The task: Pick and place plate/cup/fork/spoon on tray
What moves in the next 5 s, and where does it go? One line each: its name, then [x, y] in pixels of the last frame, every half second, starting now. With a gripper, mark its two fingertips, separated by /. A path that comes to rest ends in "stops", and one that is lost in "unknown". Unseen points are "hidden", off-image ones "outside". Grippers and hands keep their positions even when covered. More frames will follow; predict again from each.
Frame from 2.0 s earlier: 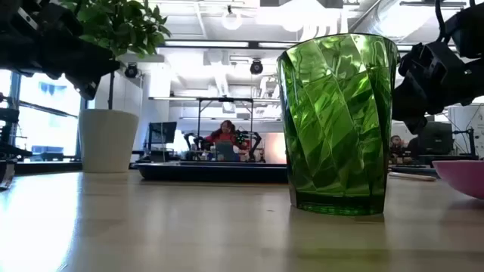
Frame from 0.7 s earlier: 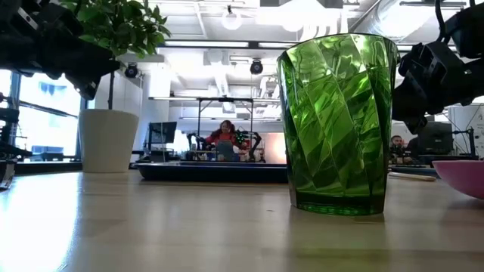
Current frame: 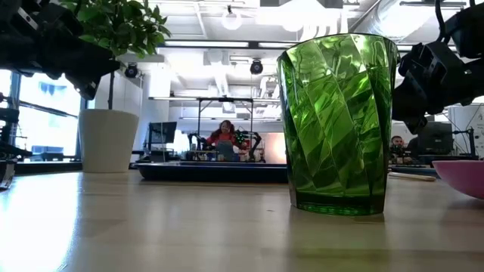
robot's left gripper: [120, 66]/[113, 57] [120, 66]/[113, 57] [120, 65]/[113, 57] [121, 57]/[115, 45] [121, 20]/[114, 6] [120, 15]/outside outside outside outside outside outside

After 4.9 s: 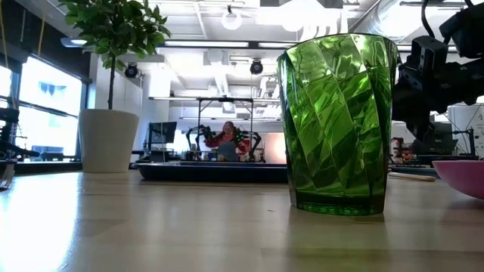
fork with wooden handle: [5, 178] [5, 178] [5, 178] [5, 178] [5, 178] [5, 178] [5, 178] hidden hidden [27, 186] [102, 170]
robot's left gripper: outside outside outside outside/[10, 113] outside outside/[19, 184] outside outside outside outside [118, 165]/[127, 164]

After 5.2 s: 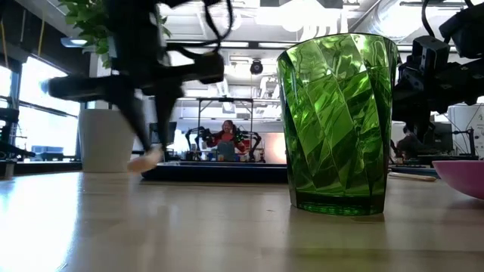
fork with wooden handle: [147, 160] [181, 149] [187, 146] [179, 148] [176, 151] [172, 155] [174, 158] [175, 160] [180, 162] [177, 164] [175, 165]
robot's left gripper: [159, 154]/[166, 153] [190, 142]/[195, 141] [190, 143]/[194, 142] [182, 144]/[186, 144] [181, 148]/[184, 148] [175, 153]/[178, 153] [176, 159]/[180, 159] [175, 162]/[180, 162] [173, 168]/[177, 168] stops

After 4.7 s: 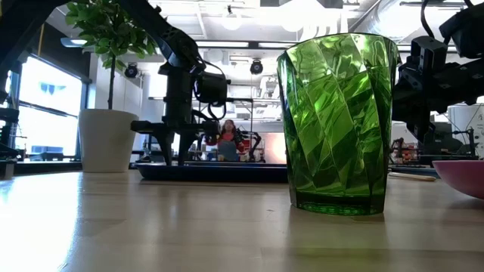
pink plate: [469, 178] [469, 178] [469, 178] [469, 178] [469, 178] [469, 178] [469, 178] [466, 178] [465, 168] [463, 130] [426, 65]
robot's left gripper: [170, 168]/[179, 168] [171, 162]/[180, 162] [190, 143]/[198, 142] [213, 81]/[220, 77] outside outside outside outside outside outside [230, 3]/outside
robot's right gripper: [369, 109]/[370, 116] [369, 107]/[369, 114] [366, 70]/[364, 78] [408, 58]/[404, 65] [455, 86]/[442, 100] [482, 120]/[466, 130] [480, 152]/[461, 157] outside/[475, 188] outside outside [458, 61]/[458, 61]

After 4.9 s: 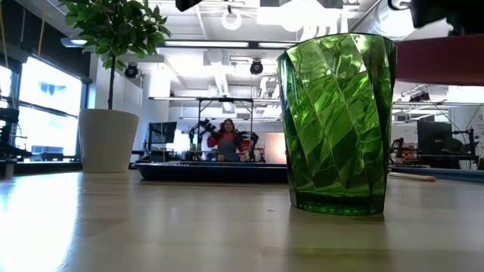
pink plate: [440, 62] [369, 78] [297, 95] [265, 114] [260, 137] [255, 159] [254, 160] stops
robot's left gripper: [230, 0]/outside [225, 15]/[227, 8] [212, 3]/outside [200, 17]/[202, 12] [198, 26]/[201, 23] stops
robot's right gripper: [470, 69]/[470, 69] [400, 55]/[400, 55] [334, 88]/[334, 88] [308, 129]/[308, 129] [306, 155]/[306, 155] [303, 161]/[303, 161] [302, 162]/[302, 162] [306, 163]/[306, 163] [306, 163]/[306, 163] [303, 161]/[311, 164] [300, 138]/[309, 142]

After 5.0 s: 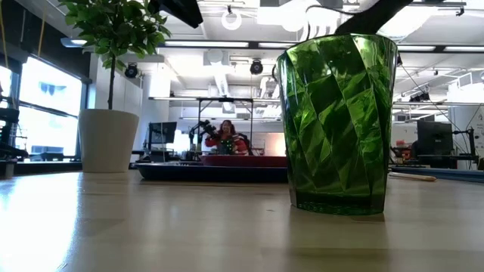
green translucent cup: [337, 122] [337, 122] [337, 122] [337, 122] [337, 122] [337, 122] [337, 122] [337, 122] [330, 121] [314, 120] [314, 104]
robot's left gripper: [198, 27]/[201, 24] [199, 27]/[202, 22] [218, 2]/outside [246, 11]/outside [255, 56]/[263, 40] [285, 40]/[300, 17] [284, 69]/[299, 50] [282, 89]/[299, 71] [279, 97]/[295, 80] [282, 117]/[296, 105] [289, 114]/[290, 114]
robot's right gripper: [300, 138]/[309, 142] [295, 77]/[302, 84] [298, 6]/[302, 18] outside outside/[309, 7] [309, 1]/[313, 13] [311, 5]/[315, 17] [312, 8]/[316, 20] stops

